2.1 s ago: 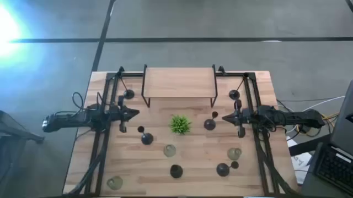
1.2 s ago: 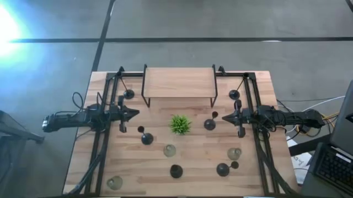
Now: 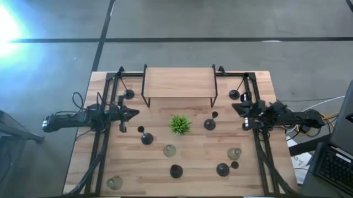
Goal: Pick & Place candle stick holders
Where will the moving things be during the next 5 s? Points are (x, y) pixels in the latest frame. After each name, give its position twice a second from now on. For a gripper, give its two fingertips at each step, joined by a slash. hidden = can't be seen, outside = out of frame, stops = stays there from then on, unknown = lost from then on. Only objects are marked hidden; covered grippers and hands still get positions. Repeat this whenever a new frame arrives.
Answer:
black candlestick holder: (239, 86) (239, 86) (239, 86) (239, 86) (239, 86) (239, 86) (239, 86) (238, 81) (237, 72) (234, 65) (222, 62)
robot's right gripper: (233, 105)/(233, 105) (227, 104)/(227, 104) (234, 96)/(234, 96) (236, 96)/(237, 96) (238, 91)/(244, 89) (237, 88)/(244, 86) (238, 83)/(244, 82) (240, 80)/(241, 80) (241, 70)/(241, 70) (231, 60)/(231, 60) (206, 54)/(206, 54)

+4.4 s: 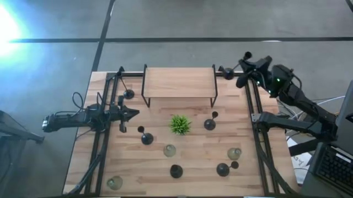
black candlestick holder: (237, 65) (225, 62) (213, 59) (203, 57) (204, 56) (203, 57) (204, 58) stops
robot's right gripper: (237, 61)/(237, 61) (209, 55)/(209, 55) (202, 51)/(202, 51) (202, 50)/(202, 50) (202, 51)/(202, 51) (203, 51)/(203, 51) (205, 53)/(205, 52) (206, 52)/(206, 52) (205, 54)/(207, 52) (216, 59)/(220, 55) (235, 94)/(237, 90)

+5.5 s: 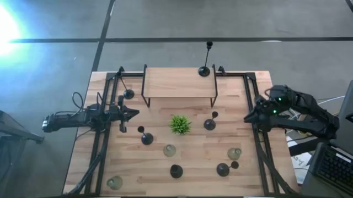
black candlestick holder: (227, 168) (227, 168) (227, 168) (227, 168) (227, 168) (227, 168) (229, 170) (222, 165) (201, 126) (193, 99) (189, 78)
robot's right gripper: (243, 122)/(243, 120) (237, 134)/(235, 131) (233, 151)/(231, 148) (232, 157)/(229, 154) (236, 165)/(232, 161) (233, 168)/(229, 164) (230, 173)/(227, 169) (223, 167)/(223, 167) (201, 120)/(201, 119) (190, 78)/(190, 78) (188, 64)/(188, 64)

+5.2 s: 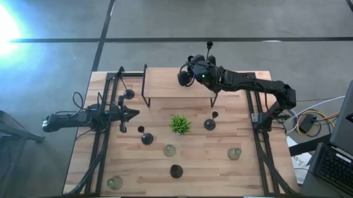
robot's left gripper: (140, 112)/(140, 114) (140, 112)/(140, 114) (140, 112)/(140, 114) (140, 112)/(140, 114) (140, 112)/(140, 114) (140, 112)/(140, 114) (140, 112)/(140, 114) (140, 112)/(140, 113) (140, 112)/(140, 113) (140, 119)/(139, 119) (142, 126)/(142, 127)
robot's right gripper: (188, 62)/(188, 62) (190, 60)/(191, 60) (192, 58)/(192, 58) (191, 59)/(194, 58) (191, 59)/(197, 55) (202, 79)/(208, 73) (212, 115)/(213, 109) (212, 129)/(212, 126) (211, 131)/(211, 129) stops

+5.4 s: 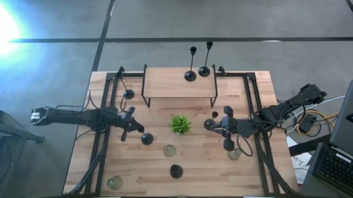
black candlestick holder: (145, 135) (145, 135) (145, 135) (145, 135) (145, 135) (145, 135) (151, 130) (161, 108) (157, 78) (154, 63) (153, 61)
robot's left gripper: (143, 129)/(143, 130) (143, 131)/(141, 136) (145, 129)/(142, 135) (145, 130)/(143, 136) (147, 132)/(144, 138) (148, 134)/(148, 134) (155, 126)/(155, 126) (164, 103)/(164, 104) (159, 70)/(159, 71) (155, 56)/(156, 57) (154, 54)/(154, 54)
robot's right gripper: (210, 130)/(210, 128) (211, 127)/(211, 125) (212, 123)/(212, 122) stops

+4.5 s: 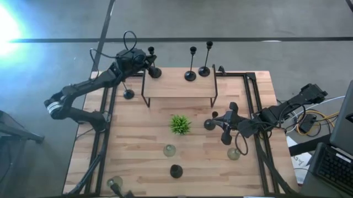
robot's left gripper: (155, 56)/(156, 57) (154, 54)/(154, 54) (154, 55)/(154, 55) (154, 57)/(157, 59) (150, 57)/(155, 62) (141, 76)/(144, 82) (143, 114)/(141, 123) (138, 107)/(138, 116) (125, 92)/(130, 100) (119, 92)/(125, 98) (119, 95)/(126, 101)
robot's right gripper: (212, 121)/(213, 120) (213, 122)/(213, 120) (213, 122)/(213, 120) (213, 122)/(213, 120) (213, 122)/(213, 120) (213, 122)/(213, 120) (215, 120)/(215, 119) (219, 116)/(219, 115) (219, 116)/(219, 115) (220, 113)/(220, 112) (221, 112)/(222, 110)

